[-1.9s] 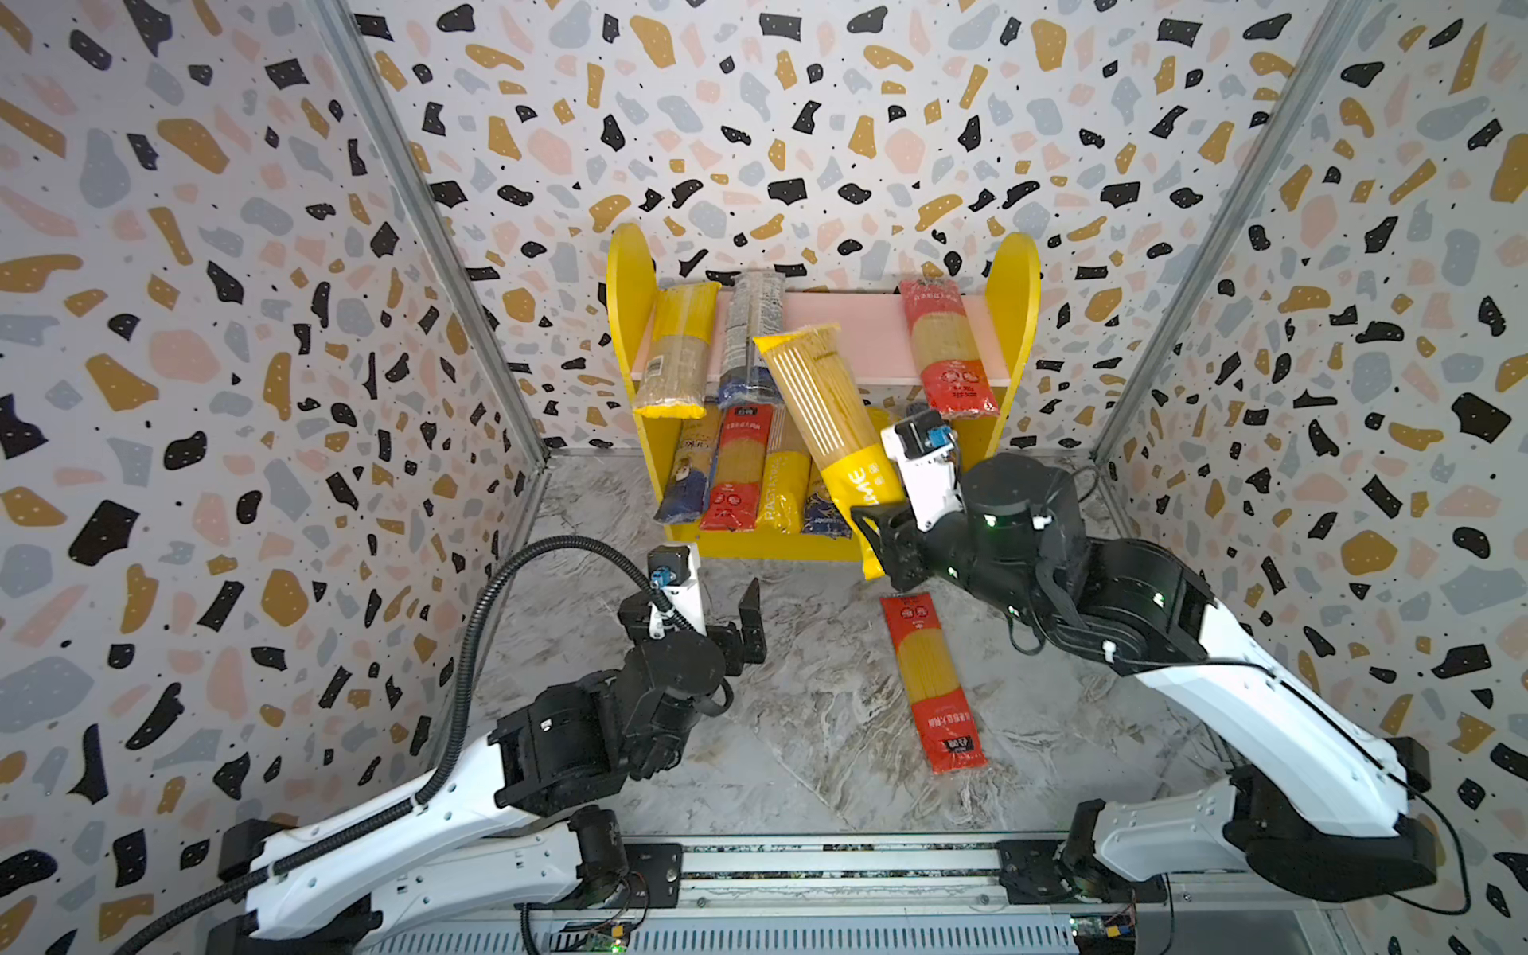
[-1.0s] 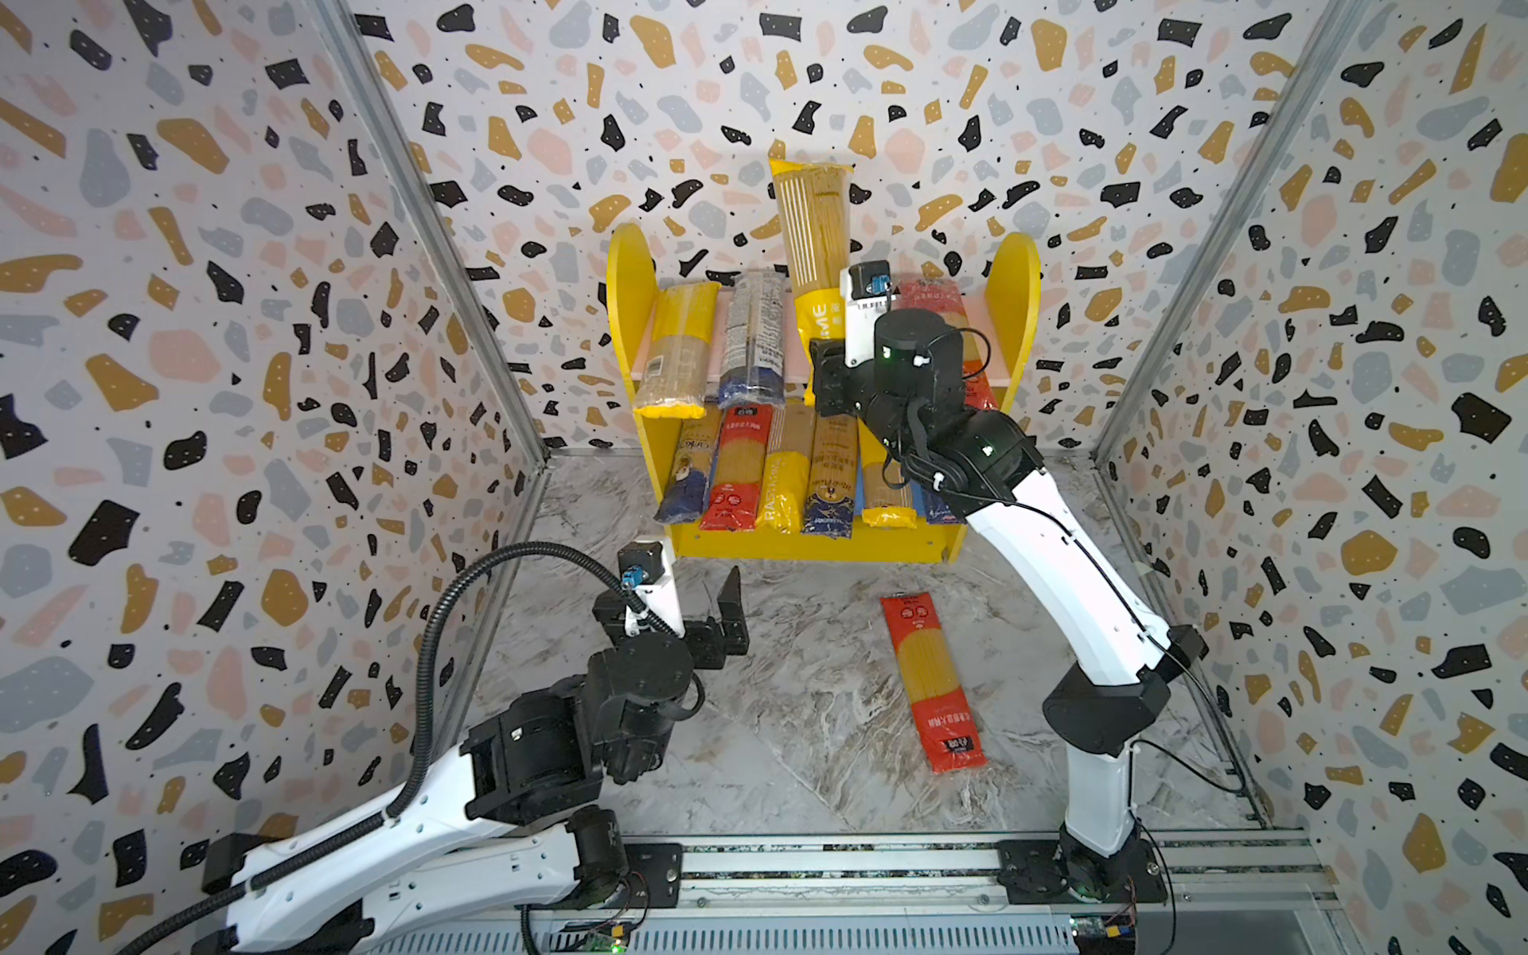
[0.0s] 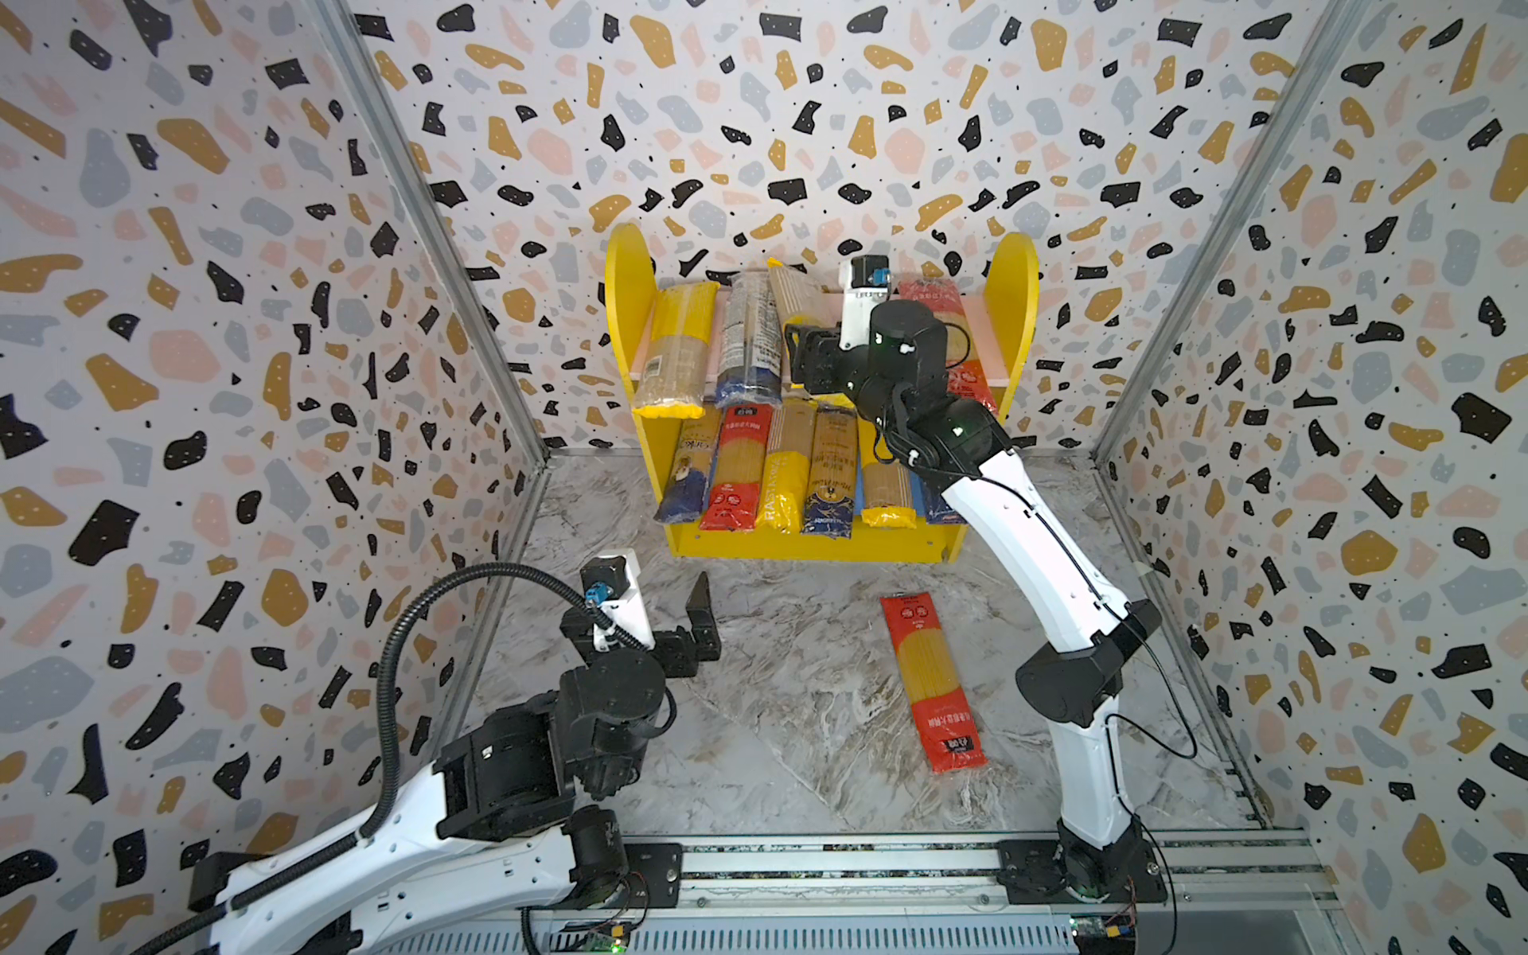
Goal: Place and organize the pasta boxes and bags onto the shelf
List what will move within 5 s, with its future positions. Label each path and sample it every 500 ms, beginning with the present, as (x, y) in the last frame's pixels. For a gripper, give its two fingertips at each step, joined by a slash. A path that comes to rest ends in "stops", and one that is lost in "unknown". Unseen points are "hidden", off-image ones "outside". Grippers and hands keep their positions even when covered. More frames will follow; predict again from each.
red spaghetti bag: (931, 680) (931, 680) (931, 680) (931, 680) (931, 680) (931, 680) (931, 680) (923, 685) (914, 690) (926, 656) (911, 557)
robot's left gripper: (622, 582)/(708, 578) (615, 584)/(701, 578) (624, 585)/(708, 583) (686, 598)/(765, 604) (731, 635)/(801, 644) (727, 636)/(797, 644) (718, 644)/(786, 651) (699, 648)/(767, 652) (684, 647)/(751, 650) (689, 638)/(759, 640) (681, 621)/(754, 621)
robot's right gripper: (787, 324)/(833, 324) (793, 309)/(841, 309) (767, 472)/(834, 441) (887, 635)/(949, 620) (920, 703)/(978, 704) (910, 717)/(966, 720) (898, 710)/(954, 712) (887, 700)/(905, 700) (888, 727)/(902, 726) (924, 691)/(937, 689) (926, 599)/(940, 592)

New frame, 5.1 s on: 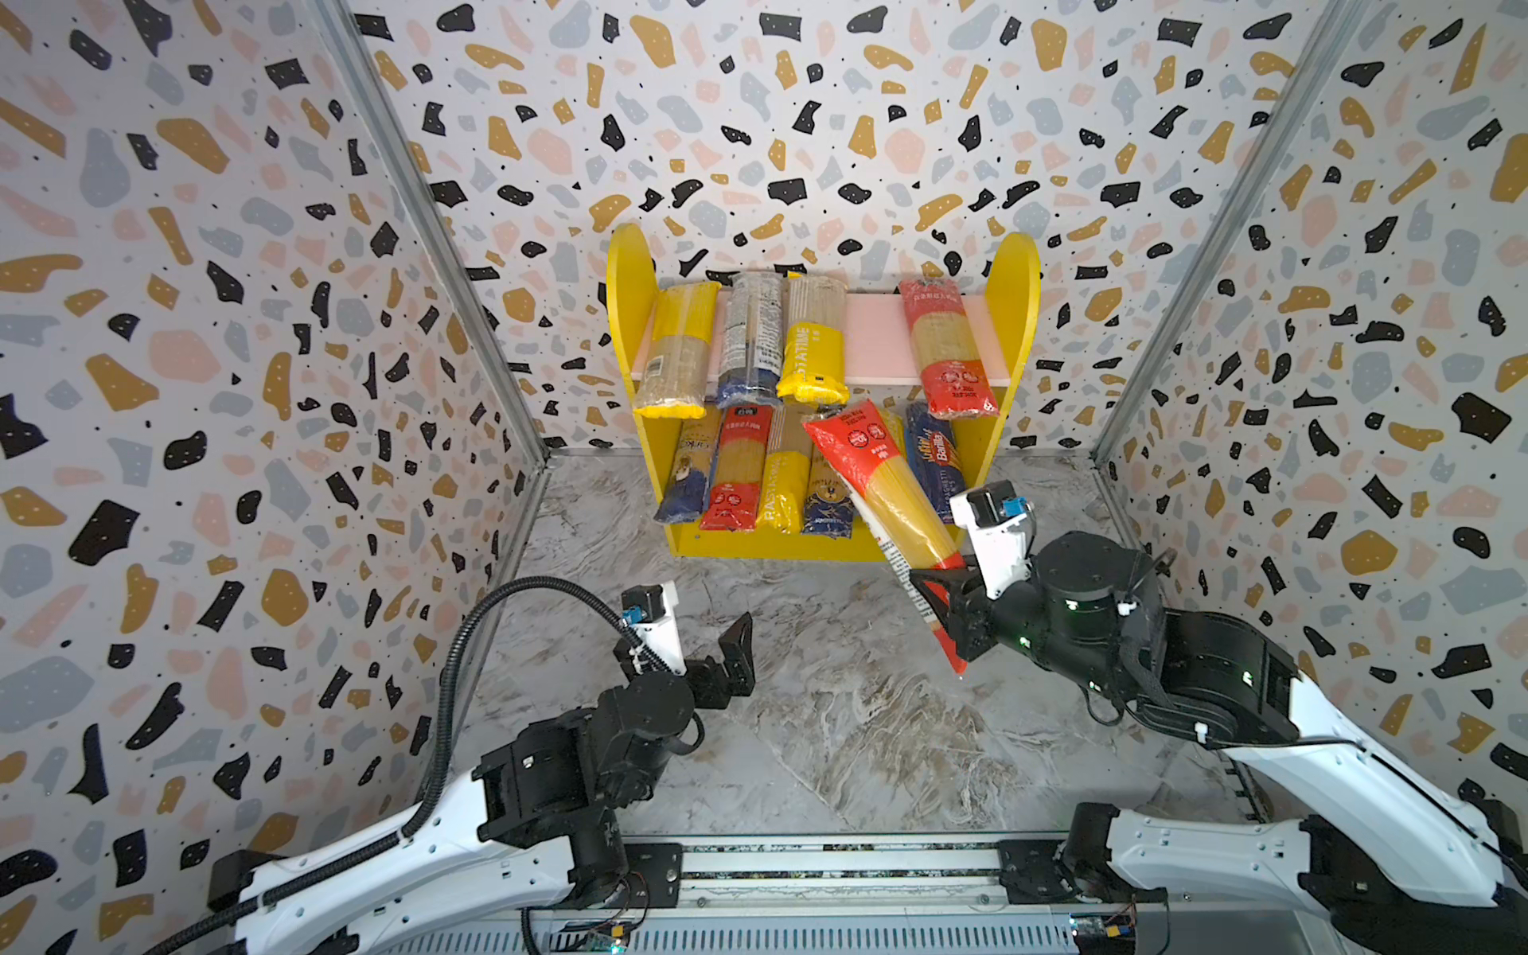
red spaghetti bag: (902, 528) (821, 399) (811, 307) (847, 281) (868, 279) (884, 290) (879, 341) stops
robot's left gripper: (678, 619)/(751, 619) (669, 606)/(746, 608) (653, 605)/(730, 605) (637, 605)/(715, 602) (640, 603)/(719, 602) (640, 602)/(721, 602) (632, 603)/(712, 600) (623, 607)/(704, 602) (657, 624)/(733, 627) (566, 664)/(637, 631) (537, 654)/(601, 618)
robot's right gripper: (914, 576)/(930, 567) (840, 458)/(859, 447) (820, 349)/(841, 342) (877, 305)/(897, 303) (889, 298)/(908, 299) (867, 306)/(907, 308) (860, 271)/(933, 280) (862, 418)/(936, 402) (920, 601)/(984, 583) (965, 625)/(1028, 624) (1019, 589)/(1082, 605)

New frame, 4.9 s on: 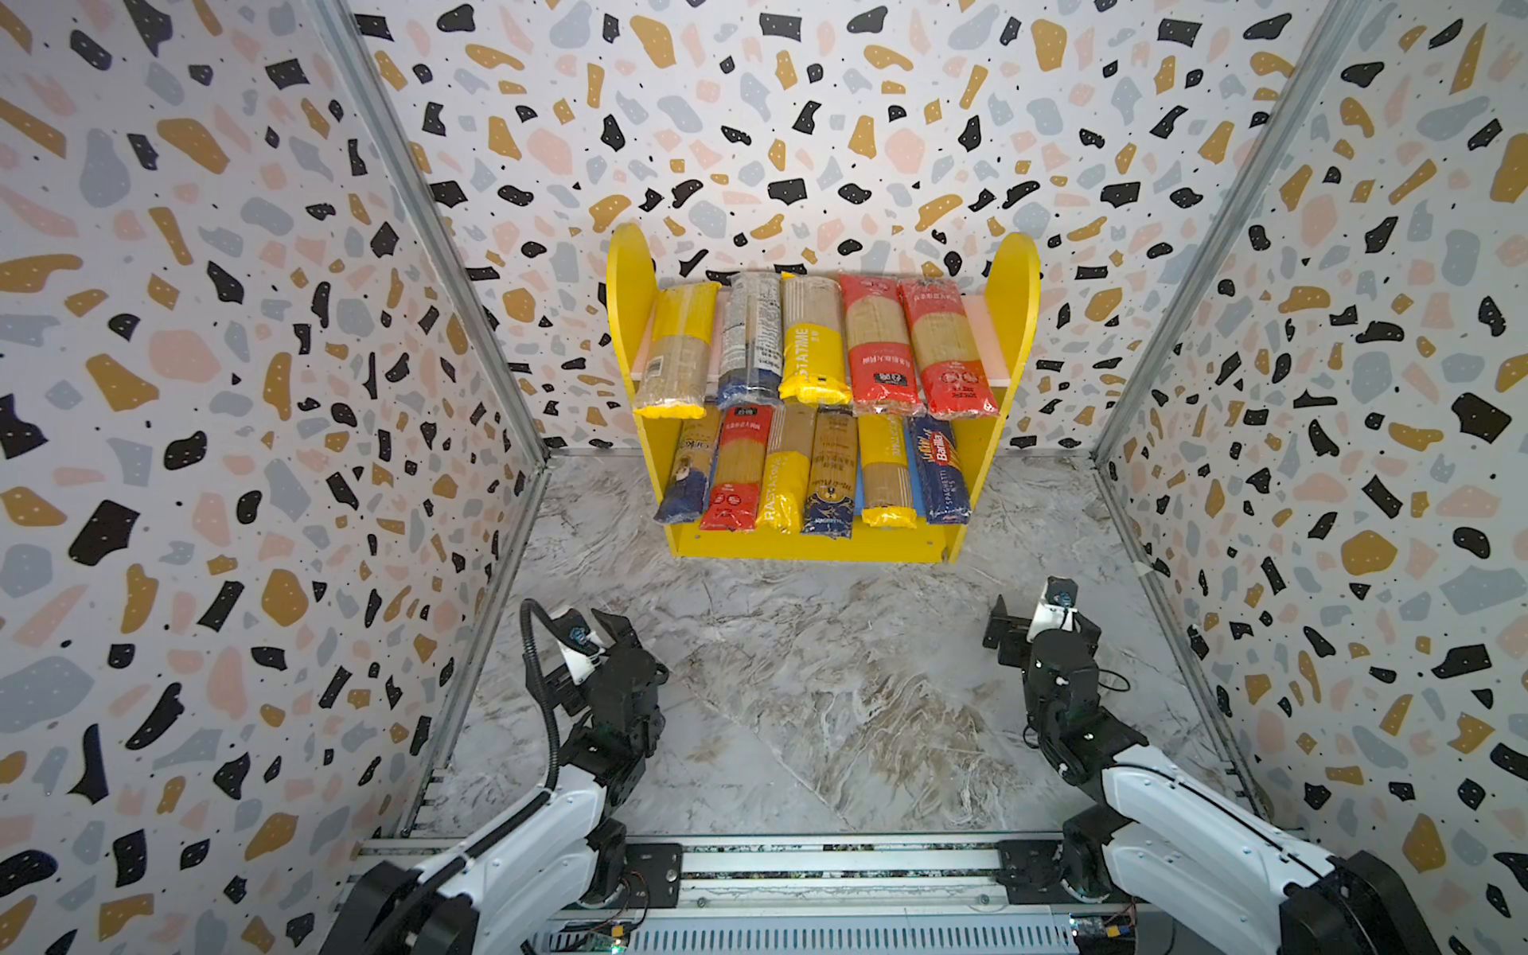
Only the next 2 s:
robot's left gripper: (530, 656)/(593, 614) (556, 632)/(620, 607) (565, 612)/(628, 593) stops

